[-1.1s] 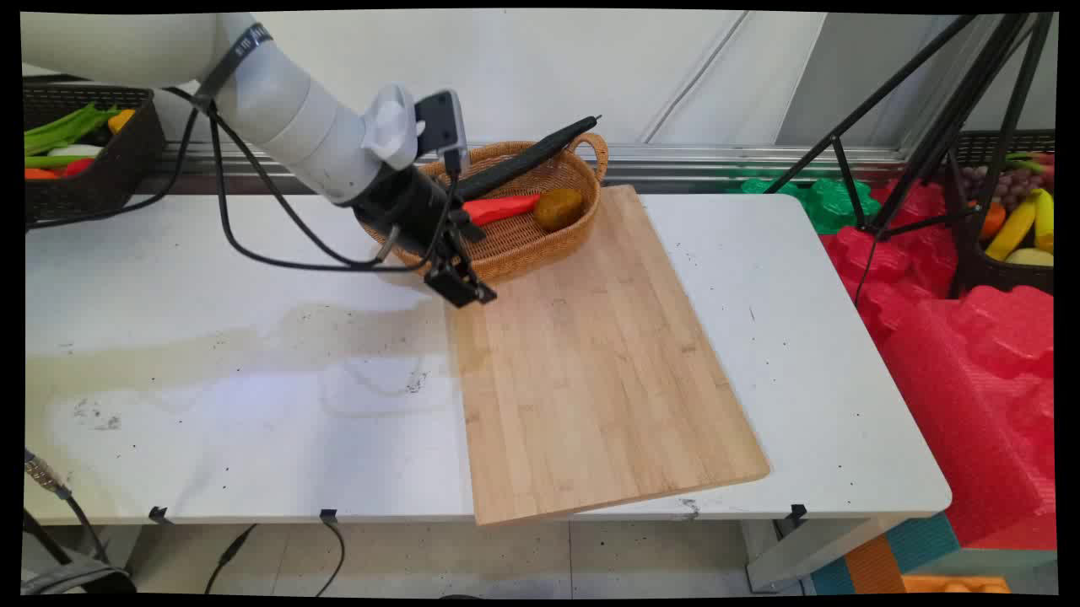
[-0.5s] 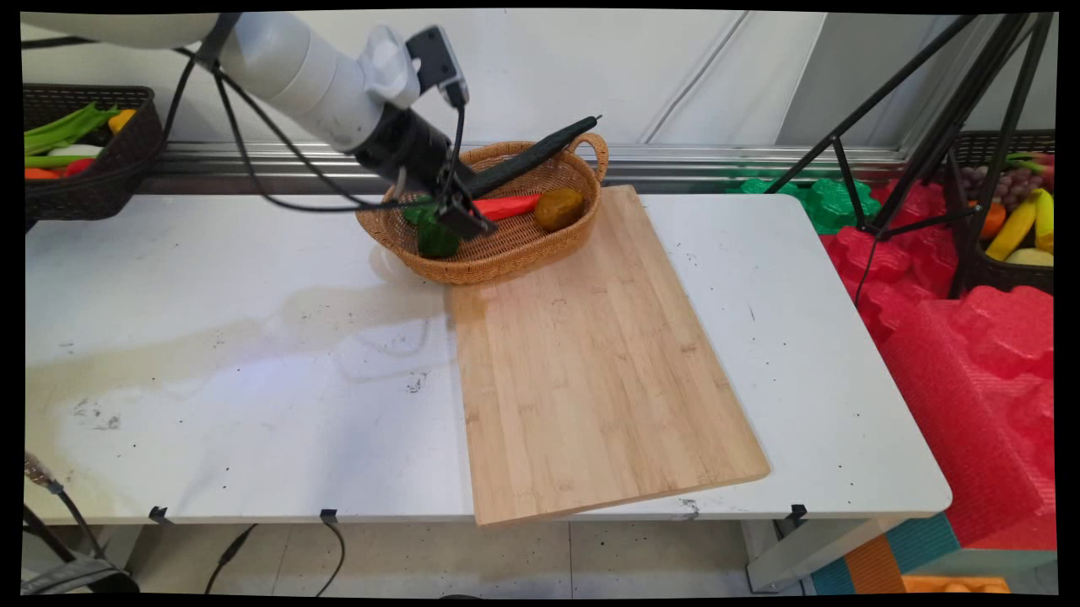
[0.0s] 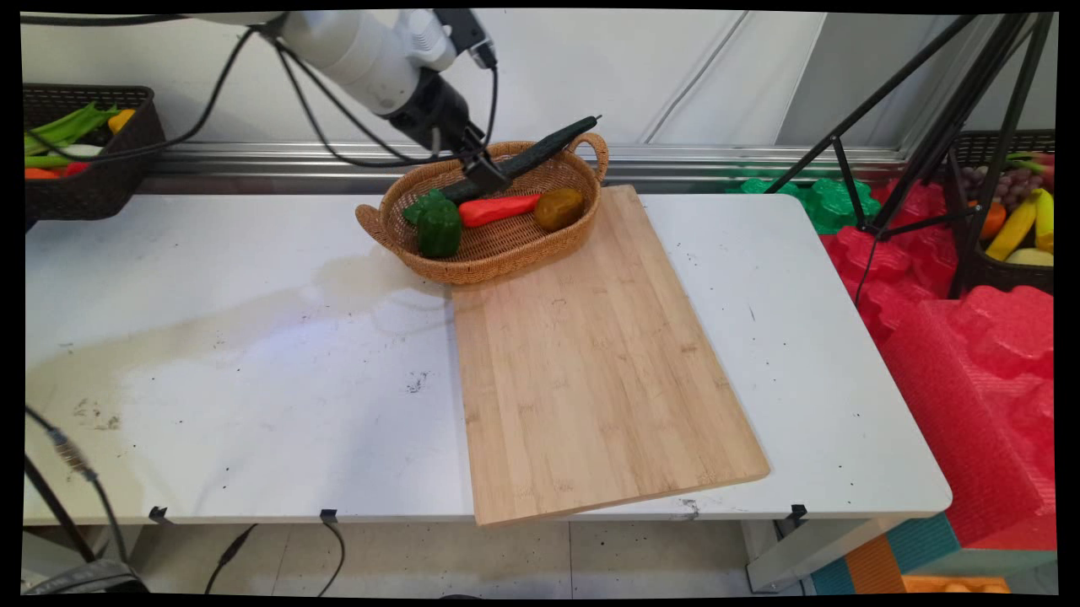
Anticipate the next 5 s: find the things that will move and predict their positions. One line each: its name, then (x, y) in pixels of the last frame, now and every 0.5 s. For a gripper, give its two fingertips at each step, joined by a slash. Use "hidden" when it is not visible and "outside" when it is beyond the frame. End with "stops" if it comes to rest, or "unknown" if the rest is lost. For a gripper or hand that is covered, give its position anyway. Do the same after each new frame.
brown kiwi: (559, 209) (559, 209) (559, 209) (558, 208) (555, 198) (548, 178) (543, 166) (548, 197) (567, 261) (583, 310) (597, 336)
black robot gripper: (499, 191)/(508, 182) (532, 196)/(532, 183) (555, 206)/(548, 190) (572, 217)/(560, 198) (568, 208)/(557, 189) (562, 190)/(550, 170) (557, 181)/(546, 159) (560, 215)/(551, 190) (576, 283)/(569, 254) (588, 333)/(586, 303) (597, 357)/(599, 326)

